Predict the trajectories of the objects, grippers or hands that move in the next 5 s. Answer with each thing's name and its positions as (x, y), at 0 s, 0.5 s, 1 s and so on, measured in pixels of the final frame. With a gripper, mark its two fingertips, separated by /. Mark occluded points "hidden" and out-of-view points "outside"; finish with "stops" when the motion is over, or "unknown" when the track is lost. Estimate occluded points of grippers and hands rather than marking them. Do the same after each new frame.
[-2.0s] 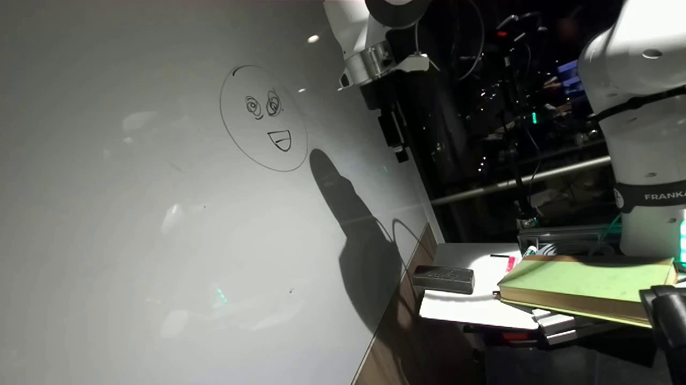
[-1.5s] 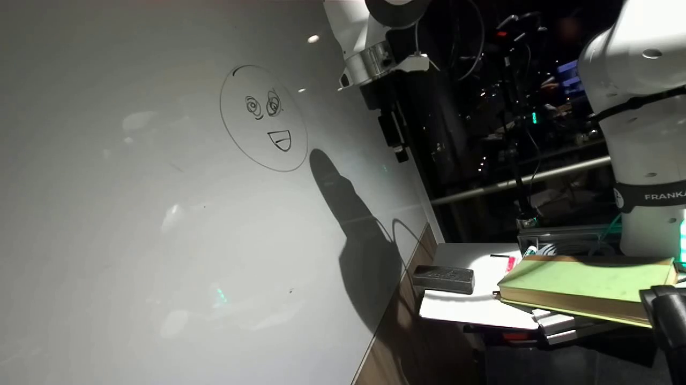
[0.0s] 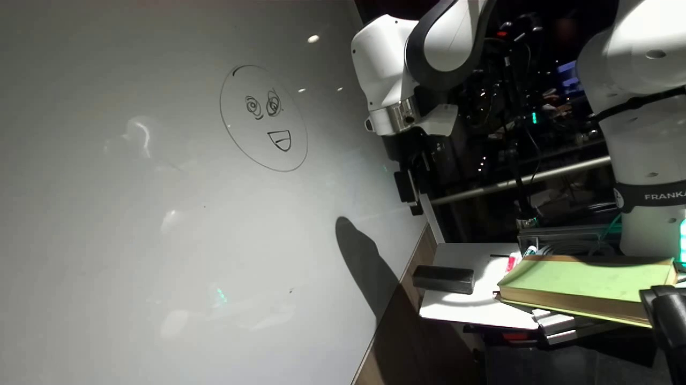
black whiteboard eraser: (444, 279) (444, 279) (444, 279) (444, 279) (444, 279) (440, 281) (407, 259) (348, 204) (314, 156) (280, 107) (263, 98)
gripper: (424, 192)/(418, 213) (434, 222)/(430, 244) (442, 245)/(439, 268) (443, 256)/(439, 279) (442, 260)/(439, 283) (442, 271)/(441, 285) (415, 257)/(413, 271) (337, 190)/(329, 200) (319, 164)/(309, 173) (293, 110)/(280, 115) (256, 59)/(239, 59)

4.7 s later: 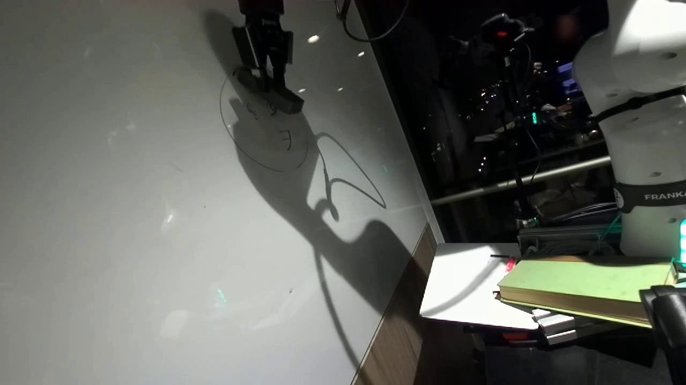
black whiteboard eraser: (269, 91) (261, 101) (252, 112) (245, 126) (243, 154) (243, 144) (249, 123) (252, 119) (267, 157) (280, 169) (295, 159)
gripper: (279, 87)/(265, 90) (256, 59)/(238, 59) (260, 81)/(243, 83) (260, 127)/(243, 134) (259, 154)/(243, 164) (259, 146)/(244, 157) (264, 120)/(249, 130) (266, 118)/(252, 127) (280, 156)/(268, 167) (292, 167)/(281, 179) (305, 156)/(296, 168)

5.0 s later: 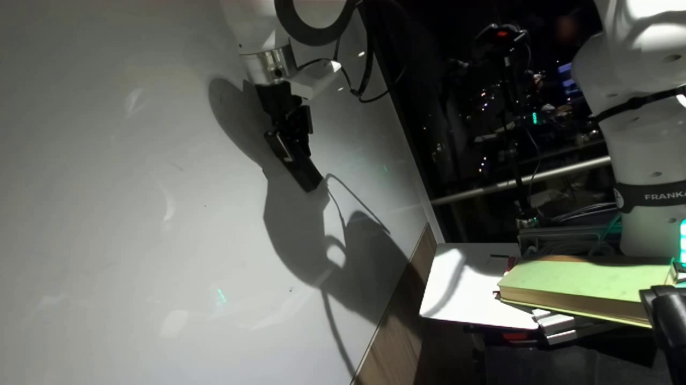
black whiteboard eraser: (295, 159) (304, 138) (300, 121) (293, 106) (271, 102) (254, 112) (251, 123) (278, 151) (294, 161) (297, 154) (299, 150)
gripper: (305, 156)/(296, 168) (315, 137)/(306, 148) (316, 120)/(307, 131) (307, 104)/(298, 114) (285, 99)/(274, 110) (270, 111)/(257, 123) (267, 121)/(254, 133) (289, 149)/(279, 163) (310, 158)/(302, 171) (310, 153)/(302, 166) (308, 138)/(300, 150)

